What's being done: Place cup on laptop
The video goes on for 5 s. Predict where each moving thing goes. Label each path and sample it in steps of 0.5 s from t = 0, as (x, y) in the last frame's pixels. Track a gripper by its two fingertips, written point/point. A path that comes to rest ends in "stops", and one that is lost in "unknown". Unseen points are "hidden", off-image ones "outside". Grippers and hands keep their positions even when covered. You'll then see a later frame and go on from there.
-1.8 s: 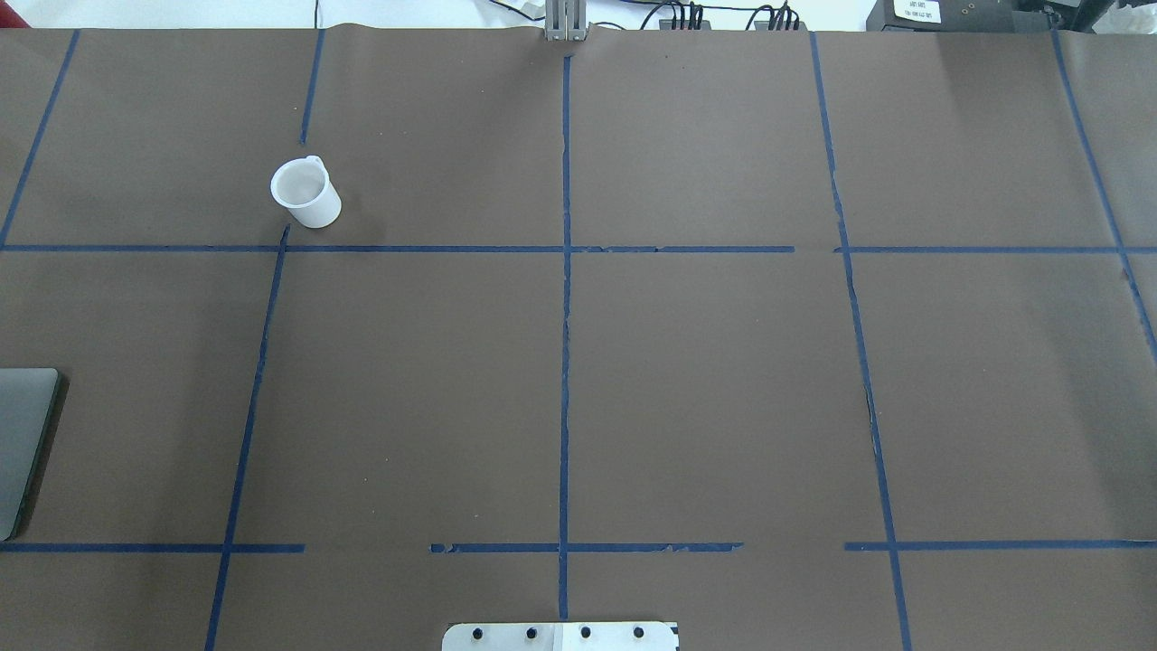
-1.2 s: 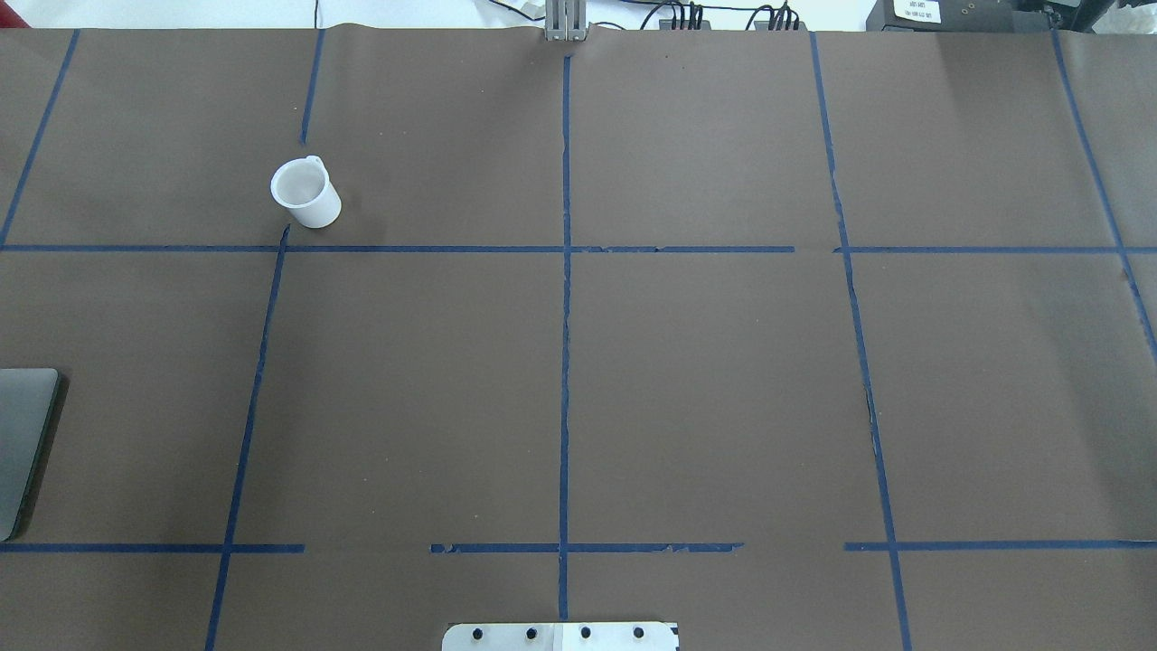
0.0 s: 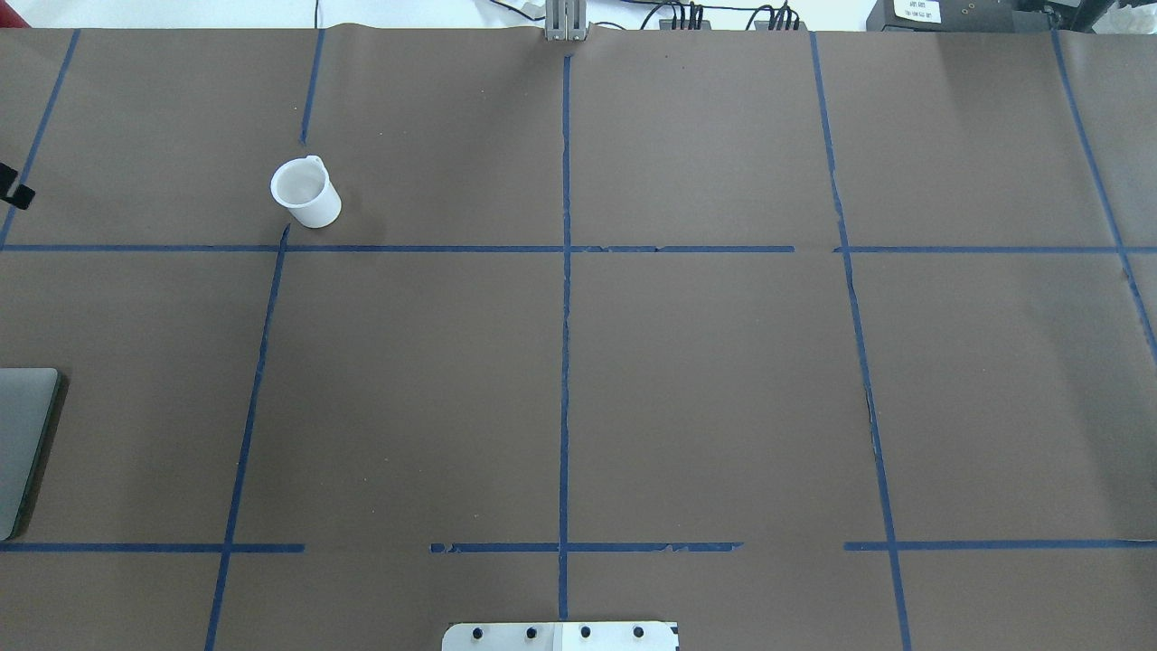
white cup: (306, 192) (306, 192) (306, 192) (306, 192) (306, 192) (306, 192) (307, 193) (300, 176) (256, 149) (143, 193) (22, 316)
robot's left gripper: (26, 192)/(93, 210) (156, 171)/(223, 181) (224, 138)/(288, 143) (266, 130)/(326, 132) (292, 164)/(350, 167) (294, 177)/(351, 180) (301, 181)/(345, 183) (313, 163)/(324, 163) (249, 124)/(261, 125) (125, 190)/(138, 191) outside

